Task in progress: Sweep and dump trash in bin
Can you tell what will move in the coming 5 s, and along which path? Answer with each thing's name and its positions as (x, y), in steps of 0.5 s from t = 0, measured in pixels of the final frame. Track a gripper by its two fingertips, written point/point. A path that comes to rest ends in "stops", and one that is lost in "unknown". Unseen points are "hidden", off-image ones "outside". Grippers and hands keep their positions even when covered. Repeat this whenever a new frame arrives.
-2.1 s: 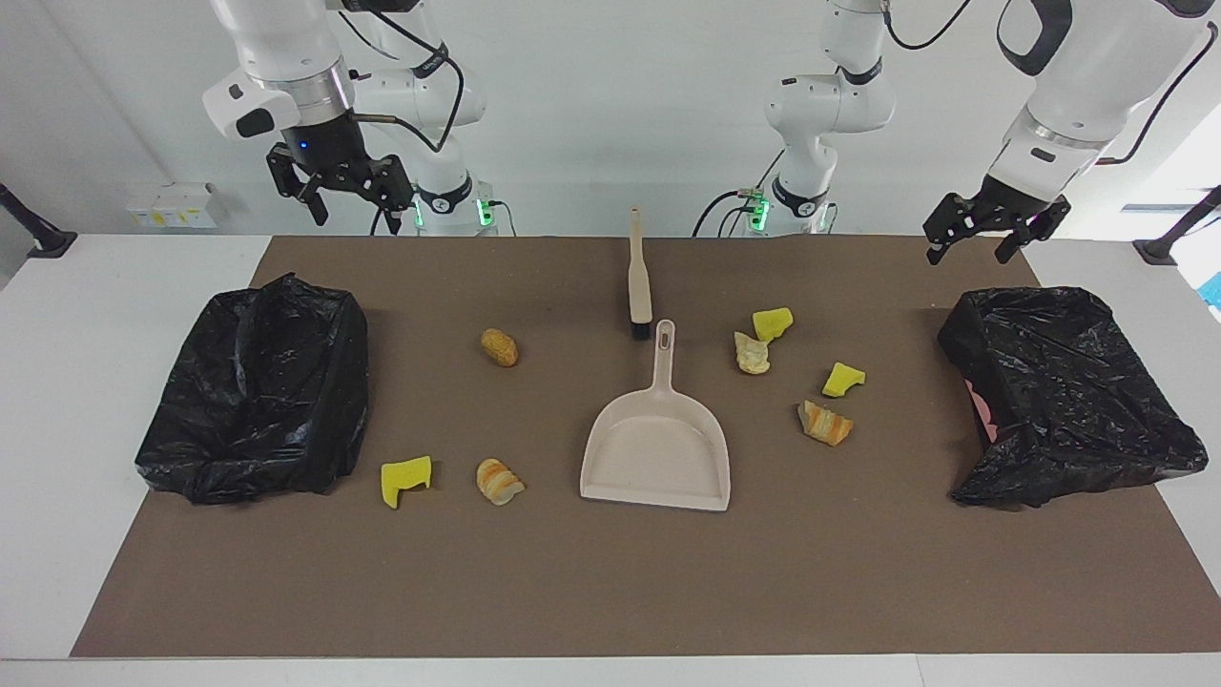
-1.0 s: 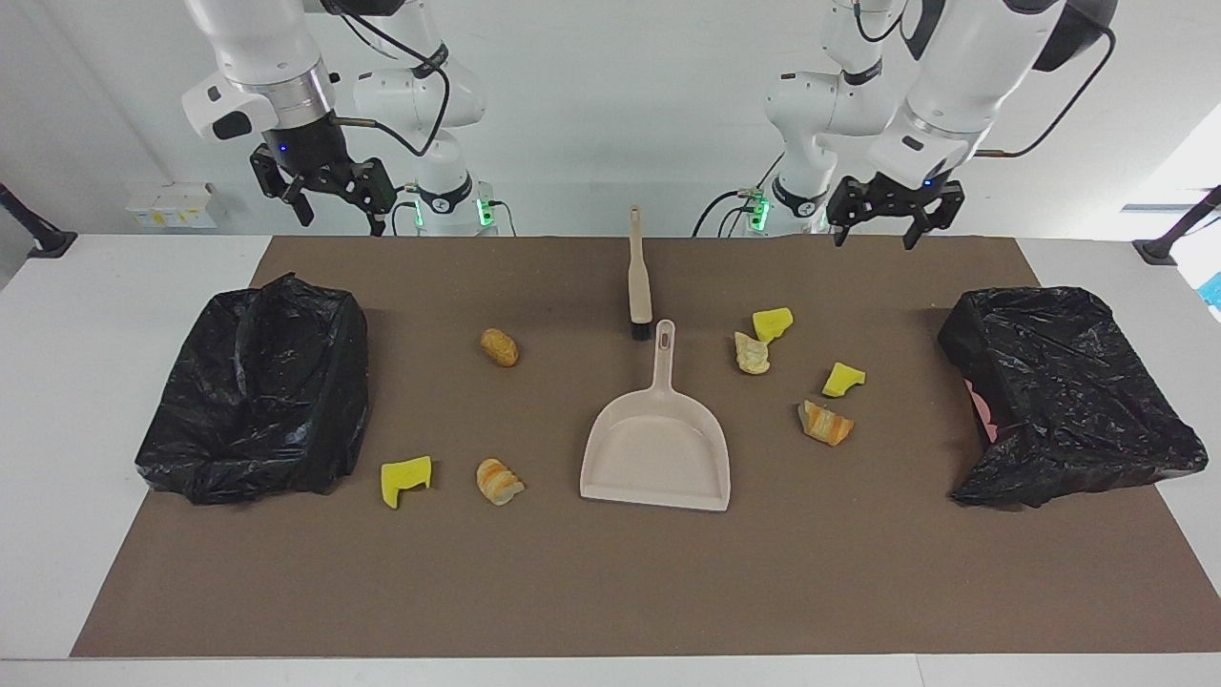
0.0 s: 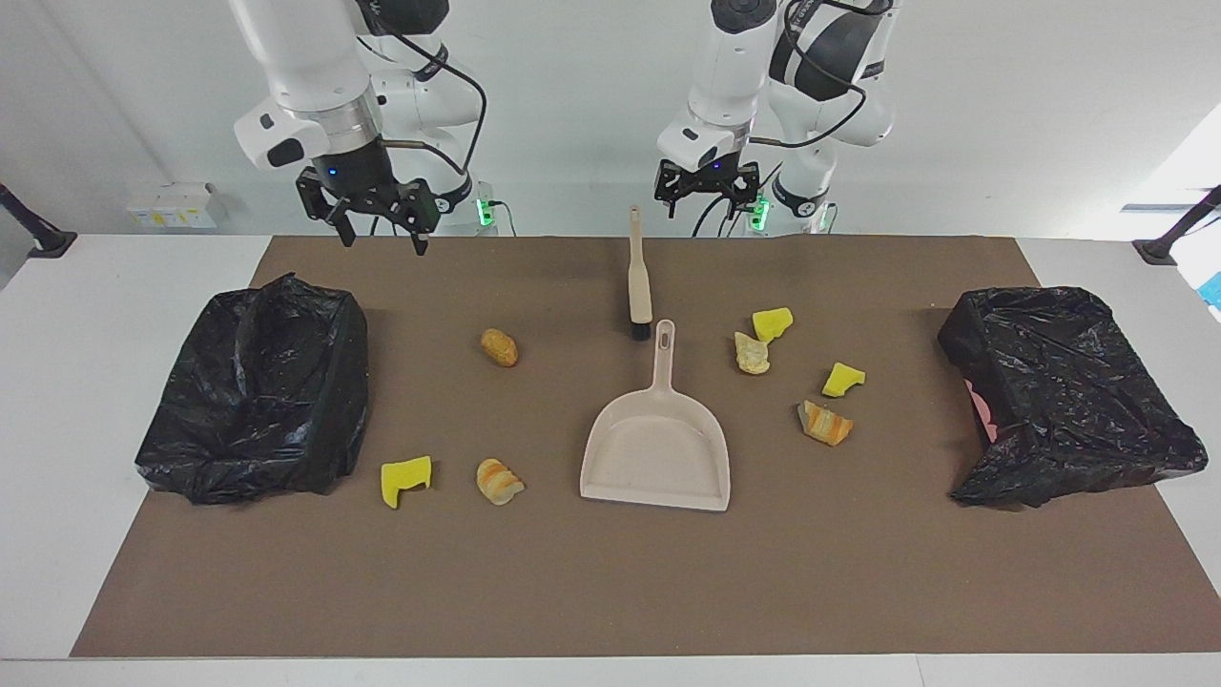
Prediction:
beige dustpan: (656, 435) (656, 435) (656, 435) (656, 435) (656, 435) (657, 435) (658, 433) (660, 437) (639, 452) (611, 452) (607, 419)
beige hand brush: (639, 279) (639, 279) hidden hidden hidden hidden hidden (681, 294) (727, 320) (804, 339) (865, 350)
robot's left gripper: (673, 216)/(727, 217) (639, 234)/(687, 237) (618, 240)/(661, 243) (617, 241)/(658, 243) (626, 245)/(651, 245) (636, 245)/(647, 245) (643, 250)/(655, 250) (661, 262)/(673, 261) (703, 283)/(715, 281) (774, 299)/(787, 296) (846, 320)/(857, 314)
robot's right gripper: (354, 242)/(420, 251) (484, 308)/(549, 315) (590, 346)/(650, 353) (638, 346)/(693, 353) (636, 358)/(688, 362) (633, 353)/(677, 355) (643, 356)/(669, 357) (642, 360)/(659, 359) (595, 370)/(613, 365) (535, 378)/(550, 368) (517, 384)/(525, 369)

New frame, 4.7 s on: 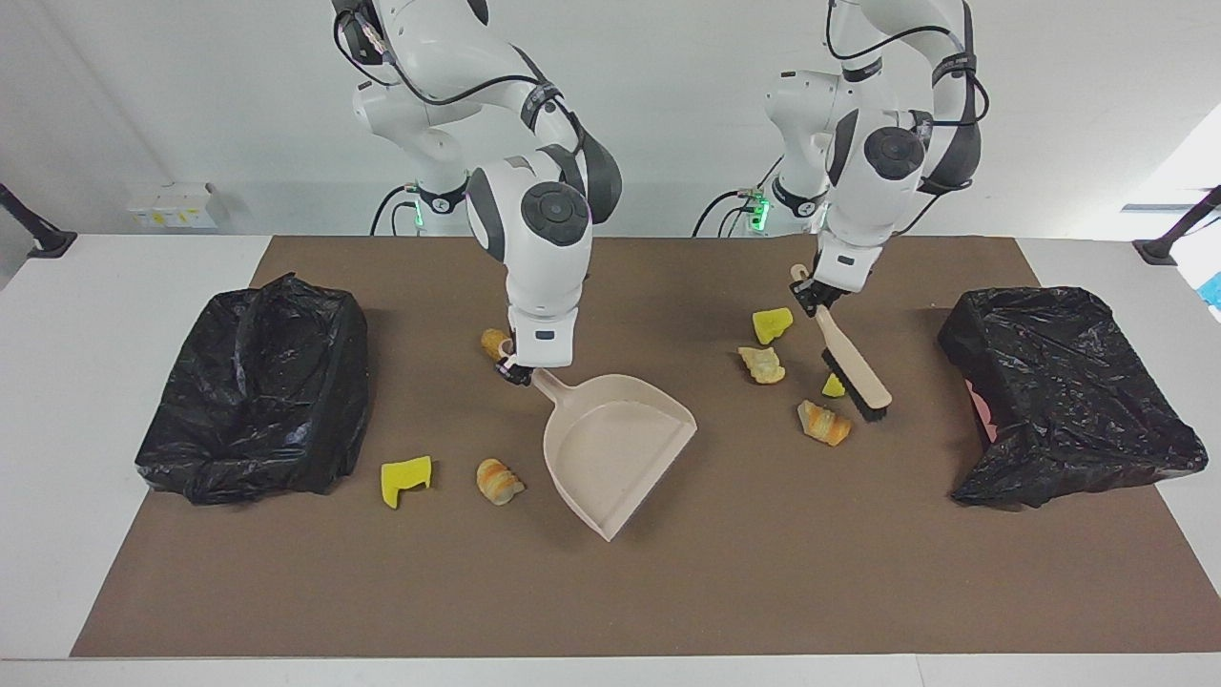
beige dustpan: (609, 445) (608, 399) (618, 380) stops
beige hand brush: (845, 349) (876, 352) (833, 368) (775, 364) (716, 361) (676, 360) (733, 339) (768, 294) (755, 284) (716, 313) (670, 340)
yellow sponge chunk: (773, 322) (773, 322) (773, 322) (773, 322) (773, 322) (773, 322) (773, 322) (773, 322) (760, 334) (711, 357) (667, 383)
notched yellow sponge piece: (843, 378) (840, 378) (802, 383) (740, 376) (679, 368) (634, 366) (632, 370) (632, 370) (632, 369) (632, 368) (614, 377)
pale bread piece: (761, 365) (765, 363) (763, 362) (731, 351) (709, 343) (706, 343) (706, 343) (706, 343) (706, 343) (679, 346) (645, 357)
striped croissant piece: (824, 424) (824, 424) (816, 424) (754, 413) (698, 406) (664, 410) (671, 417) (674, 418) (675, 415) (675, 414) (668, 421)
robot's left gripper: (812, 314)/(824, 310) (842, 319)/(854, 314) (805, 332)/(817, 329) (757, 331)/(769, 330) (694, 319)/(706, 319) (653, 321)/(665, 321) (702, 310)/(713, 305) (729, 272)/(737, 263) (717, 256)/(725, 248) (676, 287)/(685, 281) (626, 308)/(636, 304)

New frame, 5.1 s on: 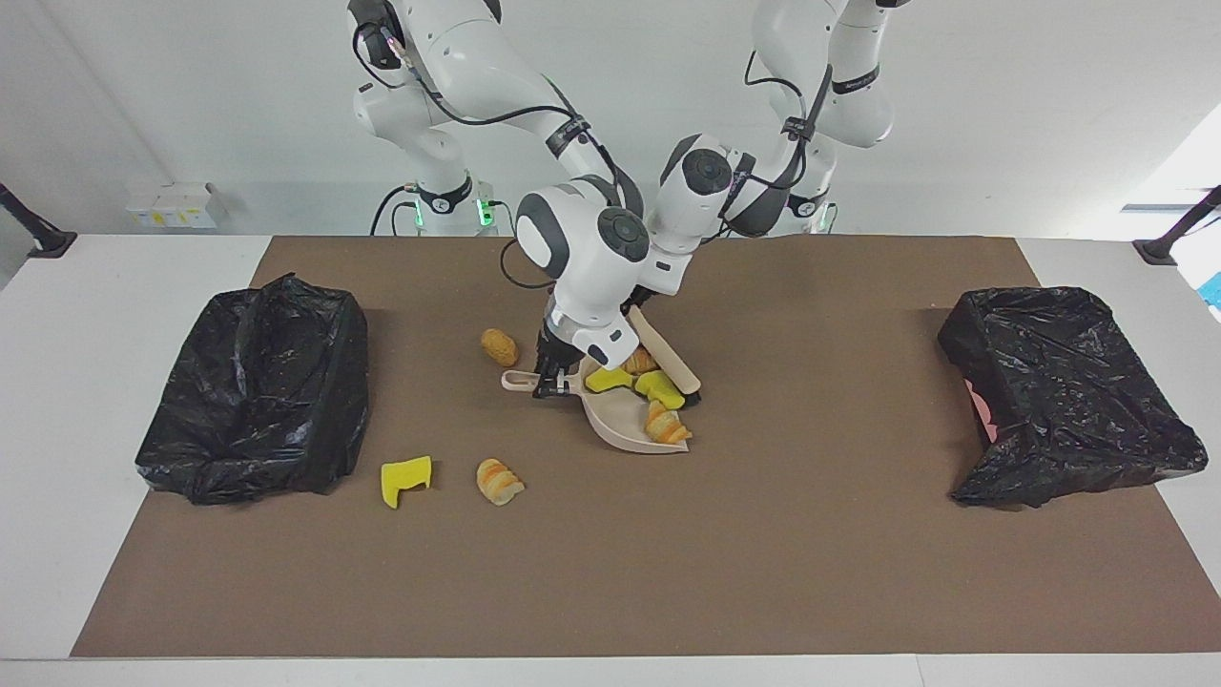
beige dustpan: (616, 389) (615, 392) (600, 399) (549, 404) (418, 395) (286, 360) (208, 355) (197, 360) (214, 345) (204, 324) (183, 296)
beige hand brush: (658, 345) (664, 351) (711, 353) (683, 328) (669, 315) (663, 308) stops
yellow sponge chunk: (658, 389) (641, 392) (623, 401) (583, 404) (450, 396) (318, 362) (246, 359) (246, 368) (286, 364) (304, 360) (299, 363)
notched yellow sponge piece: (609, 380) (603, 384) (585, 391) (538, 393) (404, 385) (273, 355) (200, 349) (197, 349) (244, 338) (264, 330) (265, 335)
pale bread piece: (637, 361) (624, 365) (606, 372) (565, 372) (438, 362) (313, 329) (241, 326) (240, 333) (281, 328) (297, 326) (294, 331)
striped croissant piece: (666, 424) (651, 428) (633, 439) (584, 447) (441, 440) (305, 401) (234, 396) (225, 405) (256, 396) (278, 397) (265, 422)
robot's left gripper: (621, 314)/(631, 309) (639, 314)/(651, 312) (686, 314)/(698, 312) (664, 288)/(677, 286) (643, 278)/(655, 276) (652, 296)/(693, 288) (728, 340)/(764, 322) (824, 366)/(849, 342) (871, 385)/(903, 361) (907, 363)/(953, 348) (920, 342)/(981, 341)
robot's right gripper: (538, 396)/(537, 380) (538, 396)/(537, 380) (516, 402)/(516, 386) (465, 401)/(468, 384) (319, 398)/(325, 380) (170, 367)/(178, 350) (82, 354)/(90, 337) (75, 342)/(84, 325) (108, 306)/(116, 290) (108, 270)/(115, 252) (64, 220)/(73, 202)

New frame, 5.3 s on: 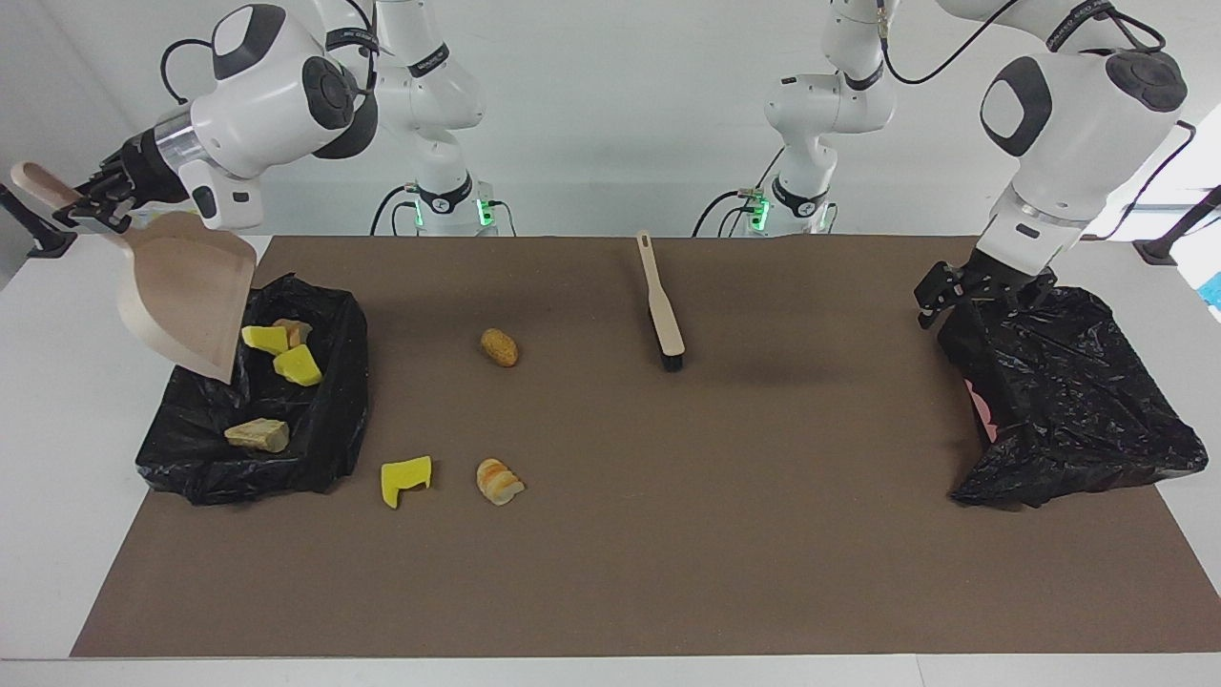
beige dustpan: (172, 281) (260, 332) (384, 394) (500, 456) (574, 483) (628, 481) (657, 483) (678, 481) stops
robot's left gripper: (926, 324)/(989, 325) (930, 296)/(996, 301) (930, 270)/(995, 275) (924, 263)/(988, 266) stops
robot's right gripper: (63, 218)/(74, 200) (152, 270)/(163, 254) (280, 318)/(297, 307) (439, 368)/(460, 362) (548, 383)/(568, 382) (633, 391)/(651, 393) (654, 391)/(672, 392) (666, 391)/(684, 391) (668, 395)/(686, 395) (663, 379)/(694, 378) (645, 320)/(688, 318)

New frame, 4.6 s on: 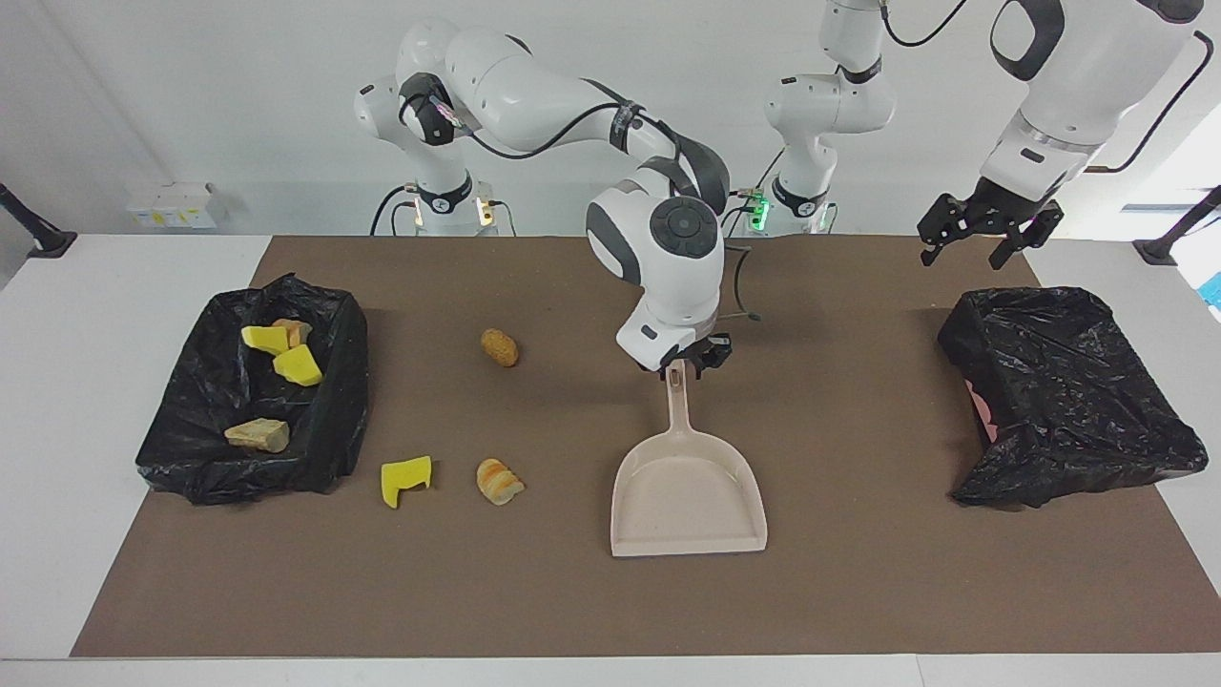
beige dustpan: (687, 483) (687, 483) (687, 483) (687, 483) (687, 483) (687, 483) (687, 483) (687, 483) (707, 481) (724, 448) (716, 403)
beige hand brush: hidden (662, 307) (662, 307) (662, 307) (662, 307) (662, 307) (652, 307) (601, 297) (542, 290) (500, 290) (494, 308)
robot's left gripper: (929, 262)/(993, 264) (928, 262)/(992, 264) (897, 266)/(963, 272) (853, 319)/(918, 327) (751, 373)/(812, 381) (686, 404)/(743, 411) (646, 403)/(699, 406) (664, 407)/(692, 408) (706, 406)/(725, 408) (761, 372)/(778, 380) (776, 345)/(788, 358)
robot's right gripper: (664, 375)/(695, 374) (638, 310)/(686, 308) (622, 285)/(680, 284) (622, 268)/(672, 264) (627, 266)/(672, 261) (628, 266)/(664, 263) (640, 267)/(653, 266) (621, 250)/(633, 252) (555, 238)/(567, 244) (528, 241)/(539, 249) (521, 261)/(532, 268)

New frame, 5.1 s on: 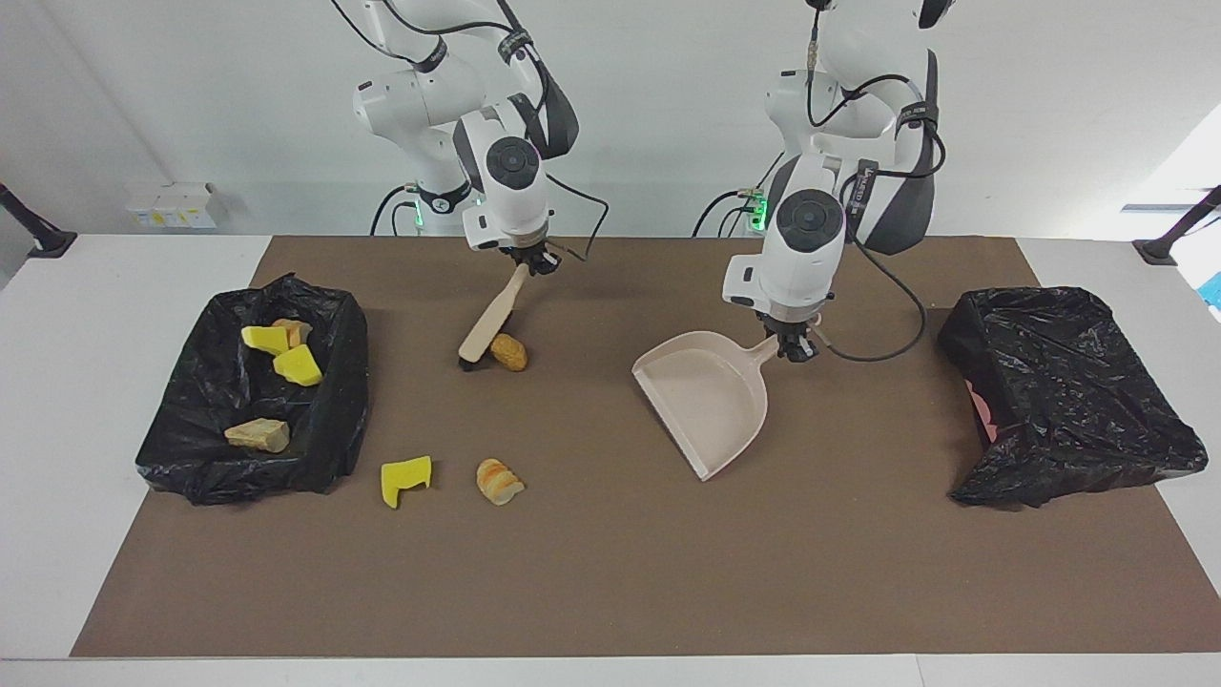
beige dustpan: (712, 393) (667, 365) (656, 363) (654, 363) (654, 363) (653, 366) stops
beige hand brush: (496, 315) (526, 338) (599, 319) (592, 328) (504, 384) (403, 451) (348, 468) (373, 473) (485, 452) (551, 404) (599, 364)
oval brown bread roll: (507, 351) (550, 369) (628, 372) (642, 385) (643, 385) (645, 389) (652, 398) (656, 403) (658, 403) (663, 397) (667, 393)
L-shaped yellow sponge piece: (404, 477) (404, 477) (404, 477) (404, 477) (404, 477) (404, 477) (404, 477) (406, 477) (514, 449) (582, 405) (629, 370)
rounded striped bread piece: (498, 481) (498, 481) (498, 481) (498, 481) (498, 481) (498, 481) (498, 481) (498, 481) (529, 477) (594, 435) (642, 408)
robot's left gripper: (772, 341)/(782, 355) (730, 324)/(736, 337) (719, 329)/(724, 342) stops
robot's right gripper: (523, 266)/(534, 272) (542, 288)/(555, 292) (586, 268)/(600, 266) (560, 280)/(574, 276) (482, 328)/(498, 326) (400, 381)/(416, 382) (348, 395)/(366, 398) (371, 403)/(388, 404) (464, 390)/(480, 388) (534, 344)/(547, 339) (561, 316)/(574, 311)

